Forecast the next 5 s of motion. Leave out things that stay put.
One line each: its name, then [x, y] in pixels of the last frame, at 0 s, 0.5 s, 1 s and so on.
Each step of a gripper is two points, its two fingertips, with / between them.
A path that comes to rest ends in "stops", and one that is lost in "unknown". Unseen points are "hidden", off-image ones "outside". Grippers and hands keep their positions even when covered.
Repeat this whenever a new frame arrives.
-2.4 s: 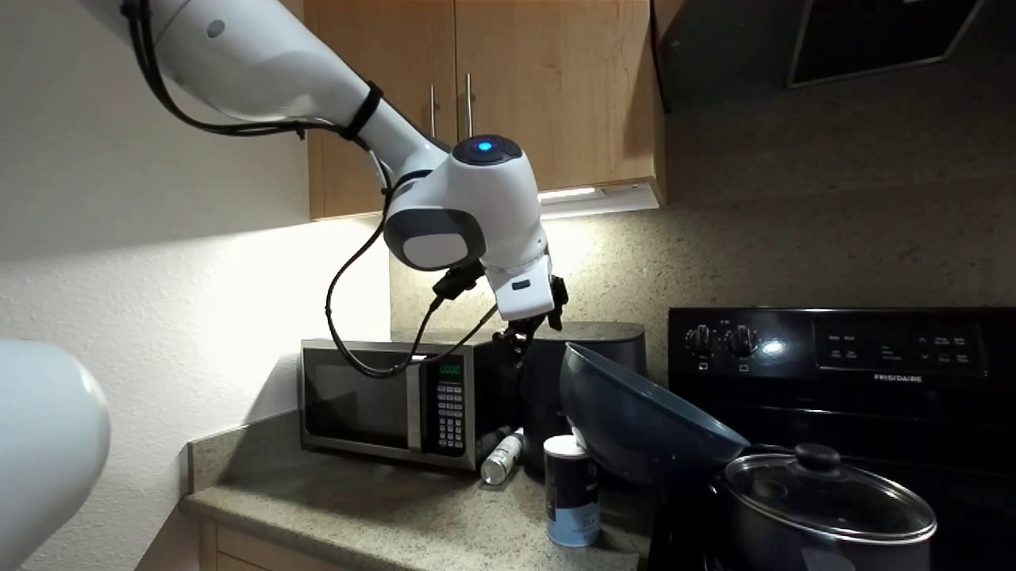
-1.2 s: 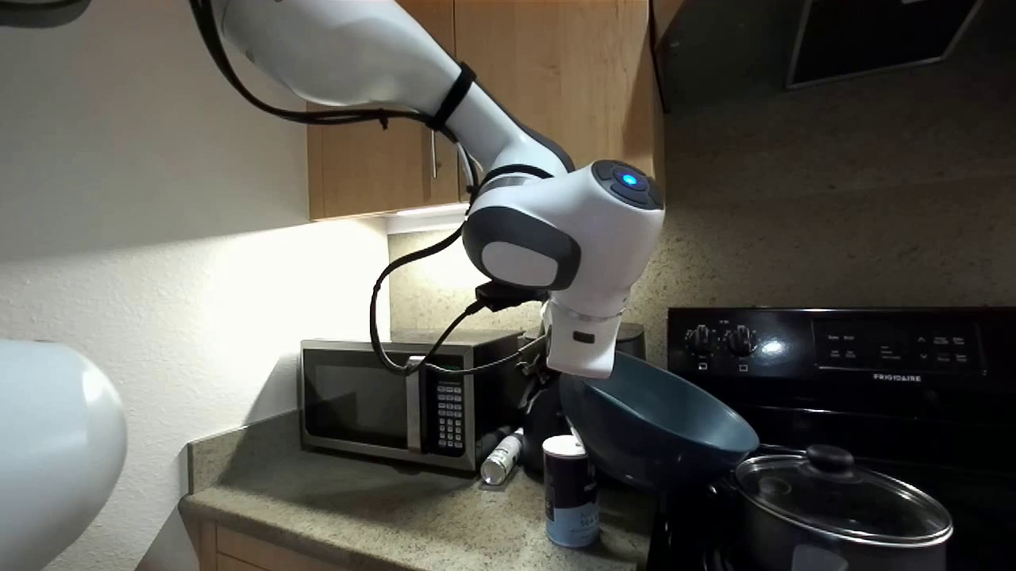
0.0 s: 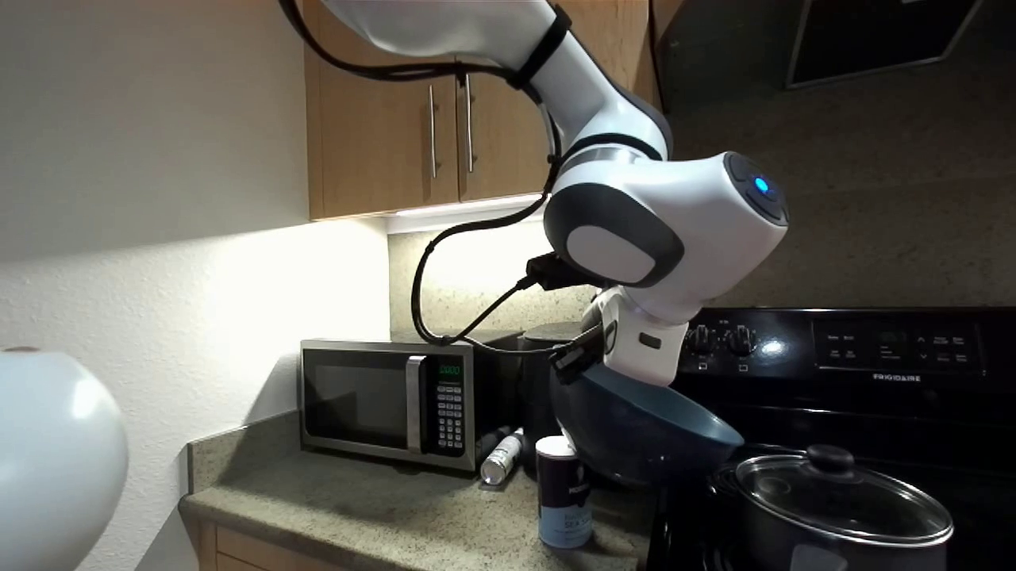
dark blue bowl: [643, 420] [667, 392] [675, 357] [661, 315] [646, 273] [605, 285] [564, 297] [578, 278] [593, 259] [596, 254] [598, 264]
gripper: [561, 381]/[568, 377] [579, 378]/[583, 376] [593, 367]/[596, 364] [598, 360]/[601, 357] [580, 309]/[582, 305] [556, 281]/[558, 277] [506, 321]/[508, 317] [503, 334]/[505, 330] [532, 290]/[534, 286] stops

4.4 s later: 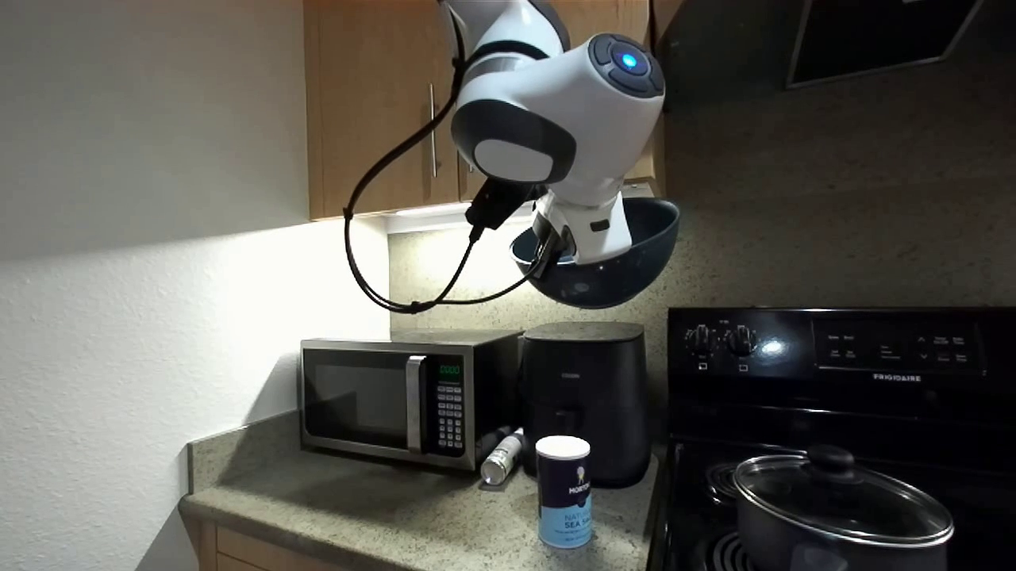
dark blue bowl: [595, 252] [598, 262] [591, 274] [579, 288] [571, 295] [561, 268] [559, 259] [567, 281] [578, 293] [597, 279] [600, 287]
gripper: [539, 277]/[541, 273] [537, 290]/[539, 286] [537, 286]/[539, 282] [528, 349]/[531, 346] [529, 346]/[532, 342] [510, 311]/[513, 307] [491, 289]/[492, 285] [510, 323]/[512, 319] [512, 319]/[515, 316] [535, 292]/[538, 289] [542, 299]/[545, 296]

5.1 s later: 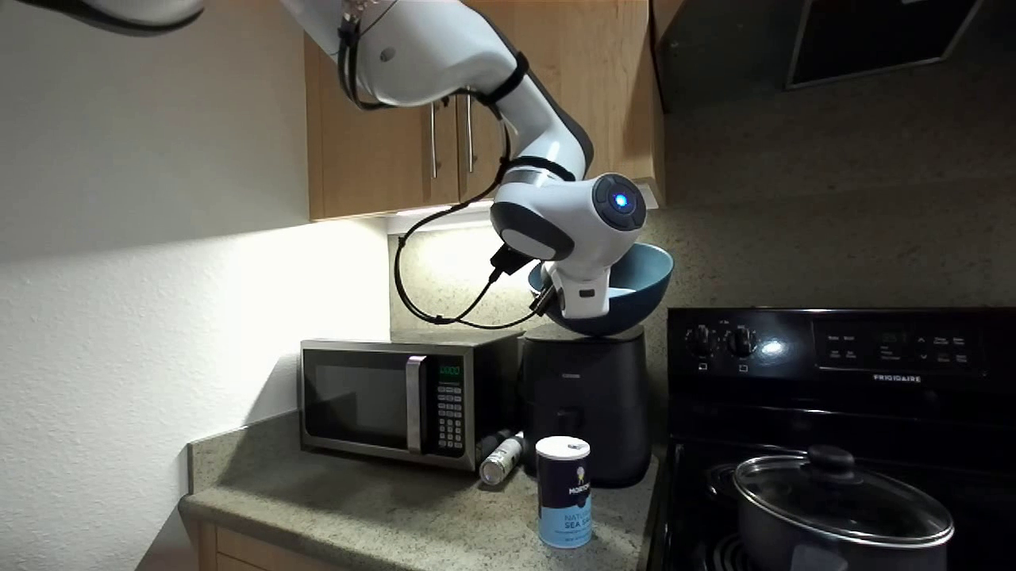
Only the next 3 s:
gripper: [542, 303]/[545, 300] [540, 307]/[542, 303] [535, 308]/[548, 289] [532, 311]/[553, 276] [531, 311]/[551, 276] [531, 311]/[551, 275] [515, 307]/[532, 266]

